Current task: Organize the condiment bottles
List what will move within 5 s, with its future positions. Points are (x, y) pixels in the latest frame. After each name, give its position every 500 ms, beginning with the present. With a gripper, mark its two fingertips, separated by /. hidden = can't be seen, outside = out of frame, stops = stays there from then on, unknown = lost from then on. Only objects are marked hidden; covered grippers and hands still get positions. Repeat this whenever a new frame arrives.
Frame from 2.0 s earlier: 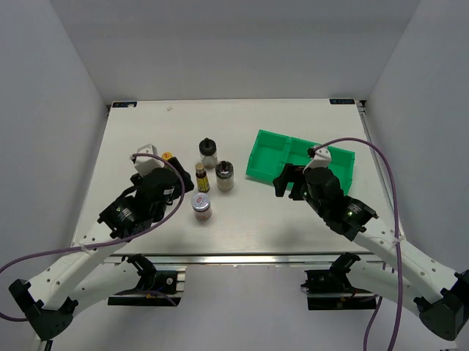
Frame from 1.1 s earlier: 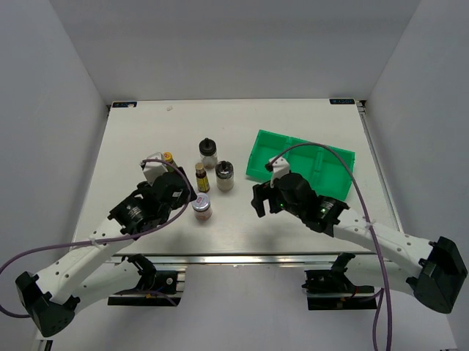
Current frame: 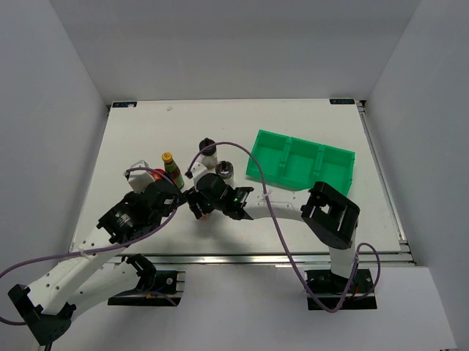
white-lidded spice jar: (202, 207) (223, 208) (308, 165) (337, 162) stops
small yellow-label bottle: hidden (202, 178) (202, 178) (202, 178) (202, 178) (202, 178) (202, 178) (202, 178) (203, 180) (207, 178) (228, 165)
robot's left gripper: (156, 204)/(179, 192) (157, 204)/(180, 191) (169, 197)/(193, 187) (176, 192)/(201, 184) (181, 187)/(205, 180) (183, 181)/(208, 174) (188, 175)/(212, 169) (189, 169)/(210, 166) (198, 170)/(207, 169) (194, 169)/(203, 168) (230, 154)/(239, 157)
robot's right gripper: (190, 208)/(204, 196) (212, 206)/(227, 197) (305, 156)/(323, 160) (336, 153)/(353, 159) (334, 152)/(350, 158) (333, 154)/(349, 161) (335, 139)/(356, 149) (335, 144)/(357, 157) (336, 149)/(357, 162) (334, 154)/(355, 167) (329, 156)/(350, 167)

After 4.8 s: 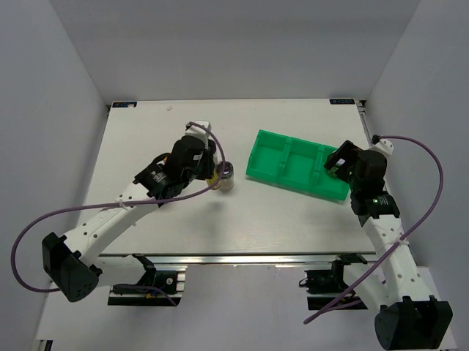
small yellow-label bottle: (212, 175) (255, 150) (275, 135) (286, 136) (296, 144) (300, 147) (301, 148) (302, 149) (303, 149) hidden (303, 149)
robot's left gripper: (205, 163)/(214, 165) (252, 138)/(262, 141) (272, 124)/(280, 128) (284, 123)/(292, 127) (296, 132)/(303, 136) (297, 139)/(304, 142) (299, 136)/(306, 140) (300, 136)/(310, 142) (297, 129)/(316, 141) (250, 117)/(277, 125) (173, 184)/(198, 177)
robot's right gripper: (330, 156)/(351, 167) (333, 156)/(353, 168) (333, 156)/(354, 169) (333, 159)/(354, 172) (334, 160)/(354, 173) (334, 162)/(354, 175) (333, 163)/(353, 176) (333, 164)/(354, 176) (331, 164)/(352, 176) (286, 160)/(309, 159) (227, 174)/(247, 163)

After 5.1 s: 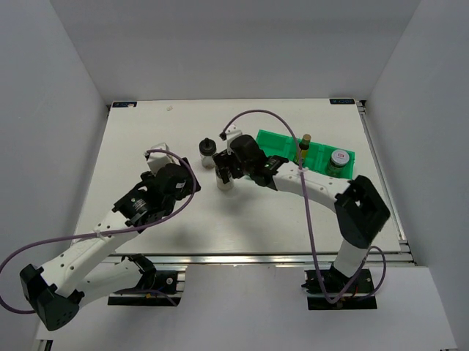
shaker with shiny black cap: (225, 176) (225, 176) (250, 156) (273, 142) (270, 144) stops
shaker with matte black cap: (208, 154) (208, 154) (208, 154) (208, 154) (208, 154) hidden (208, 154) (211, 153) (224, 154) (251, 153) (263, 155)
robot's left gripper: (169, 186)/(194, 178) (166, 188)/(191, 178) (167, 188)/(192, 178) (171, 186)/(196, 178) (178, 177)/(204, 171) (191, 160)/(215, 156) (192, 153)/(215, 150) (202, 148)/(219, 146) (204, 145)/(221, 144) (243, 143)/(261, 149) (255, 146)/(272, 152)
robot's right gripper: (220, 173)/(239, 162) (214, 170)/(228, 163) (228, 154)/(244, 148) (264, 131)/(281, 129) (261, 135)/(277, 132) (259, 126)/(281, 123) (277, 132)/(301, 130) (291, 153)/(315, 155) (295, 159)/(319, 162) (304, 160)/(328, 166) (310, 161)/(334, 168)

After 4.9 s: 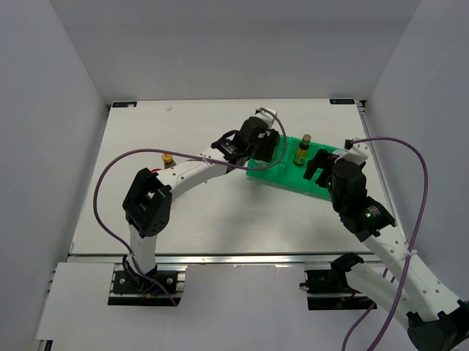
yellow-capped sauce bottle: (173, 171) (173, 171) (173, 171) (173, 171) (173, 171) (173, 171) (173, 171) (174, 171) (176, 171) (180, 174) (214, 168)
robot's left gripper: (254, 145)/(271, 151) (259, 147)/(275, 153) (257, 145)/(277, 153) (247, 144)/(270, 152) (176, 173)/(202, 169) (155, 167)/(179, 159) (159, 162)/(182, 155) (162, 161)/(179, 157) (167, 158)/(178, 155) (171, 159)/(182, 157) (192, 154)/(203, 154)
robot's right gripper: (309, 161)/(334, 168) (311, 163)/(336, 169) (312, 164)/(336, 171) (310, 167)/(335, 172) (300, 166)/(324, 170) (296, 168)/(320, 171) (297, 167)/(321, 170) (297, 168)/(321, 171) (297, 168)/(321, 171) (296, 168)/(320, 171) (302, 165)/(326, 170)

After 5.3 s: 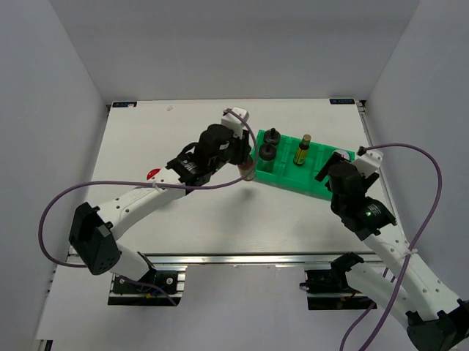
yellow-capped sauce bottle: (244, 162) (263, 159) (282, 157) (301, 154) stops
red-lidded sauce jar: (160, 185) (160, 185) (160, 185) (160, 185) (160, 185) (160, 185) hidden hidden (164, 185) (164, 185) (169, 187)
robot's left gripper: (239, 144)/(249, 147) (282, 141)/(291, 147) (301, 133)/(310, 139) (303, 136)/(311, 142) (302, 141)/(312, 148) (299, 129)/(319, 143) (208, 155)/(235, 155) (141, 196)/(164, 182) (145, 181)/(166, 167) (148, 185)/(169, 172) (152, 185)/(170, 176)
robot's right gripper: (327, 167)/(350, 179) (341, 169)/(363, 186) (342, 175)/(363, 192) (342, 174)/(364, 191) (341, 174)/(362, 190) (331, 173)/(354, 186) (306, 168)/(330, 173) (277, 168)/(299, 167) (275, 167)/(296, 165) (274, 167)/(295, 165) (271, 169)/(291, 165)

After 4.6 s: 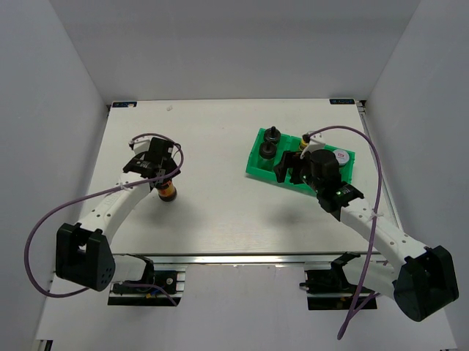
red-lidded sauce jar: (164, 185) (172, 187) (201, 187) (234, 198) (244, 201) (243, 202) (241, 202) (241, 201) (241, 203) (244, 207) (277, 191)
robot's left gripper: (149, 185)/(169, 173) (156, 186)/(174, 177) (194, 181)/(214, 180) (221, 185)/(239, 191) (234, 188)/(250, 198) (235, 189)/(251, 200) (233, 188)/(250, 198) (232, 187)/(249, 196) (232, 190)/(249, 198) (235, 187)/(254, 196) (217, 167)/(243, 172)
robot's right gripper: (274, 167)/(295, 165) (265, 173)/(284, 165) (238, 199)/(250, 181) (235, 208)/(243, 186) (234, 210)/(239, 189) (234, 206)/(240, 188) (233, 205)/(239, 188) (234, 203)/(240, 188) (234, 205)/(240, 190) (238, 210)/(244, 196) (251, 194)/(261, 182)

